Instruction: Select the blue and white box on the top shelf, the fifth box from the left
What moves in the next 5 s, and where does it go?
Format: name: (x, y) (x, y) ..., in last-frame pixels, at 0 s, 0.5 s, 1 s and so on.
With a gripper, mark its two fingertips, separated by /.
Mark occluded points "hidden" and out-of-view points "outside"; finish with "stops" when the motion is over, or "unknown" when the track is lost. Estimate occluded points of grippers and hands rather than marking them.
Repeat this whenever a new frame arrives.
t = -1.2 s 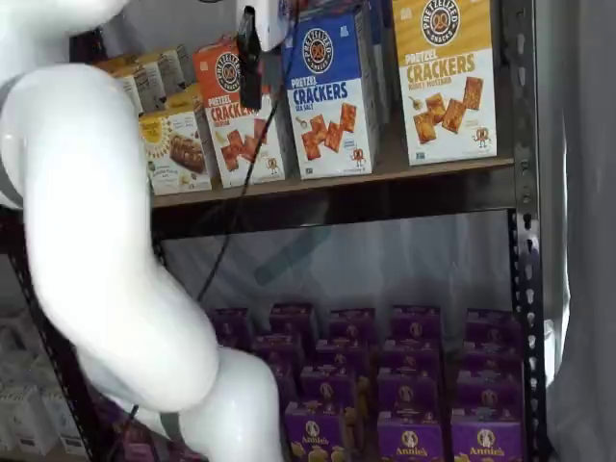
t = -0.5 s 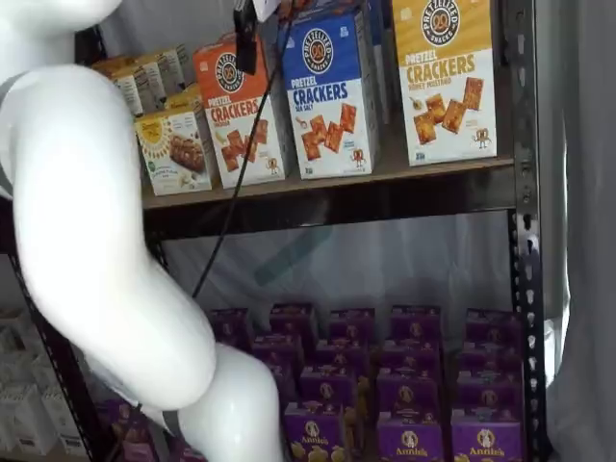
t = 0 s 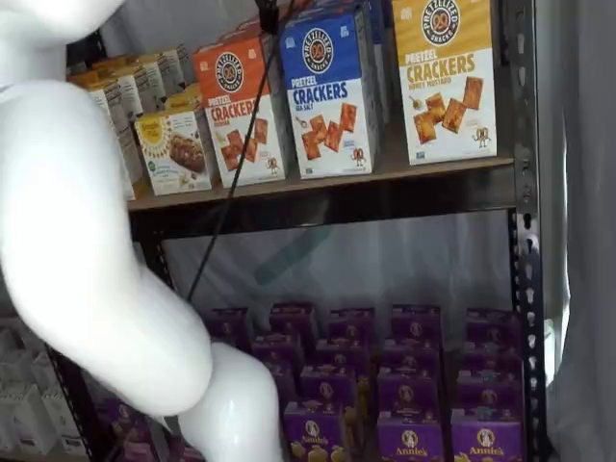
robot gripper: (269, 33)/(283, 23) (291, 39)/(300, 29) (303, 45)/(312, 35) (306, 50)/(314, 38) (309, 54)/(317, 42) (311, 58)/(319, 47) (312, 63)/(319, 52) (313, 67)/(320, 57) (313, 70)/(320, 59) stops

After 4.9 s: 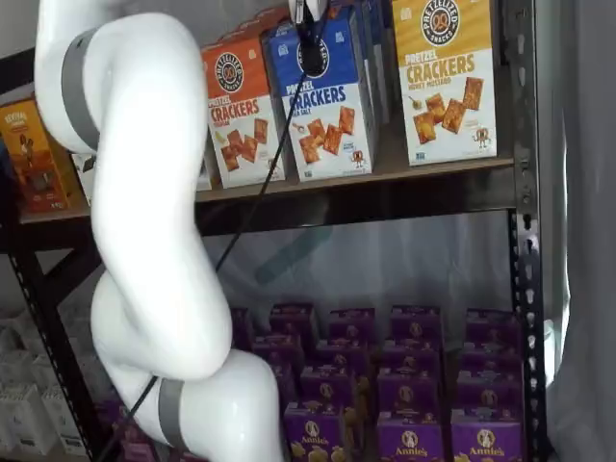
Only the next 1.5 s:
blue and white pretzel crackers box: (321, 98) (318, 97) (309, 94) (301, 112)
robot gripper: (312, 74)/(319, 64) (307, 73)/(315, 62) (297, 67)/(307, 57) (285, 83)/(297, 73)

